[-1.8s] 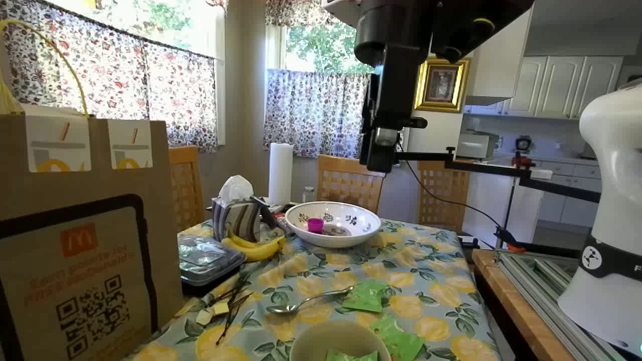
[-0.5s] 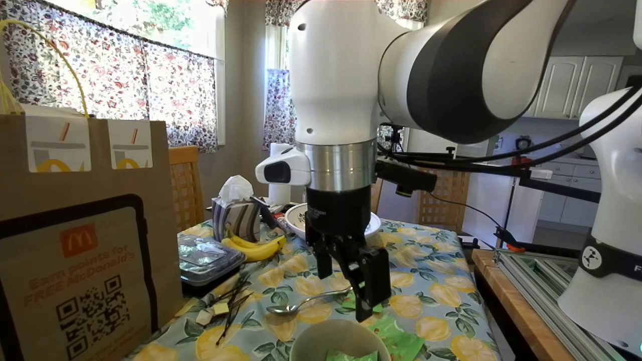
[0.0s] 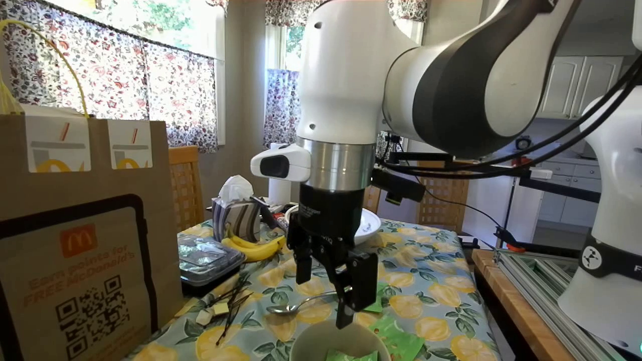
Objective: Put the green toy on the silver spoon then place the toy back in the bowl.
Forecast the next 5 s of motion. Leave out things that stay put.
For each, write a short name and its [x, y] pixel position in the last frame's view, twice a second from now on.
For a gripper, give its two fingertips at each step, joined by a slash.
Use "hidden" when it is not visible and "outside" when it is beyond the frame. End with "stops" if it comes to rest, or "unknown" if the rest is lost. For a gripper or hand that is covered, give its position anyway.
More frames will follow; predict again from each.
gripper: [303, 281]/[342, 320] [290, 329]/outside [305, 356]/outside [319, 353]/outside [312, 341]/outside [306, 353]/outside outside outside outside outside outside

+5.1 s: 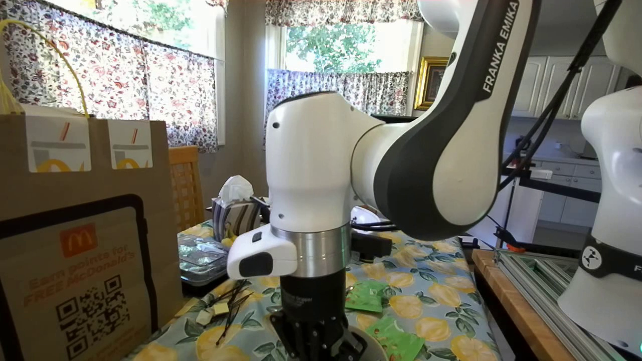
green spiky ball toy: hidden [322, 348] [329, 301] [327, 298] [320, 271] [308, 270] [299, 278] [292, 291] [289, 297] [286, 302] [286, 304]
gripper: outside [317, 342]/[319, 343] [326, 290]/[327, 291] [325, 291]/[327, 292] [319, 259]/[319, 260] [308, 261]/[308, 262] [298, 269]/[298, 269] [290, 284]/[290, 285] [286, 291]/[286, 292] stops

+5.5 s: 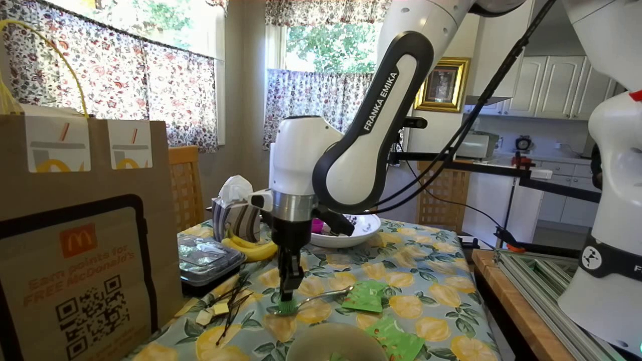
green spiky ball toy: [287, 306] [306, 294] [325, 282] [320, 280] [319, 280] [319, 280] [319, 281] [318, 281] [313, 282] [306, 284] [287, 289]
gripper: [285, 294]/[286, 299] [283, 287]/[287, 308] [293, 280]/[293, 308] [322, 276]/[310, 300] [345, 264]/[324, 285] [343, 259]/[320, 280] [341, 256]/[320, 276] [332, 262]/[317, 277] [321, 270]/[317, 275] [302, 274]/[301, 274] [282, 278]/[281, 278]

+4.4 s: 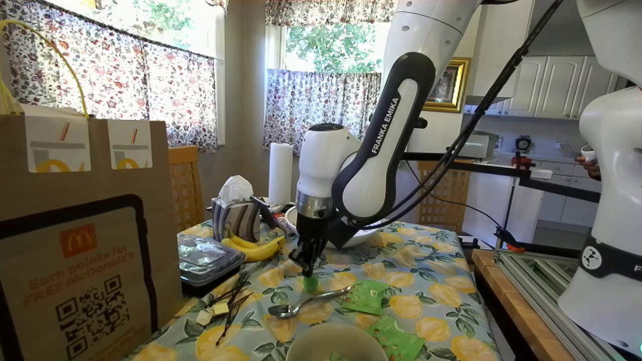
green spiky ball toy: [310, 283] [290, 288] [285, 293] [290, 297] [290, 300] [288, 302] stops
gripper: [308, 273]/[307, 275] [284, 276]/[284, 276] [280, 284]/[280, 284] [287, 286]/[286, 287] [288, 290]/[288, 291] [285, 293]/[285, 294] [281, 294]/[281, 295] [283, 293]/[280, 298] [288, 285]/[275, 305] [291, 290]/[271, 315] [327, 300]/[317, 325]

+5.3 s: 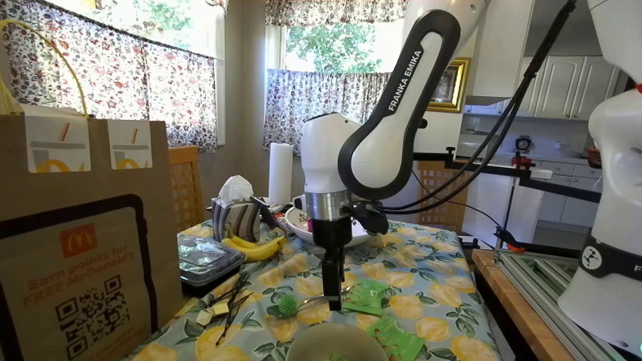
green spiky ball toy: [287, 305] [287, 305] [287, 305] [287, 305] [287, 305] [287, 305] [286, 303] [286, 303] [281, 299] [282, 291] [285, 288]
silver spoon: [304, 303] [304, 303] [304, 303] [304, 303] [304, 303] [304, 303] [304, 301] [303, 301] [298, 296] [300, 286] [302, 282]
gripper: [339, 282]/[336, 308] [332, 269]/[335, 297] [329, 271]/[336, 299] [318, 276]/[331, 302] [309, 282]/[325, 308] [307, 293]/[319, 310] [310, 300]/[312, 303] [310, 299]/[312, 302] [304, 295]/[306, 298] [305, 285]/[308, 288] [307, 278]/[310, 281]

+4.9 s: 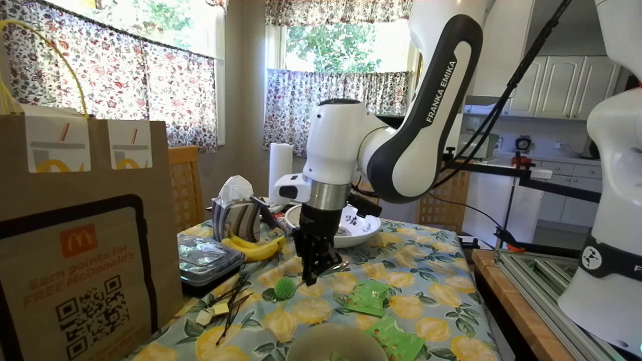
green spiky ball toy: [285, 288] [286, 287] [286, 296] [288, 305] [292, 315] [299, 322] [308, 328] [321, 332] [335, 330] [347, 330] [354, 331]
silver spoon: [302, 282] [302, 281] [302, 288] [303, 297] [306, 306] [312, 312] [321, 317] [331, 320] [343, 319] [353, 317] [360, 316]
gripper: [306, 279]/[310, 283] [307, 276]/[310, 280] [307, 282]/[311, 286] [308, 290]/[312, 294] [312, 298]/[317, 302] [318, 303]/[323, 307] [325, 306]/[330, 310] [334, 307]/[339, 311] [346, 300]/[352, 302] [356, 291]/[362, 293] [363, 286]/[369, 288]

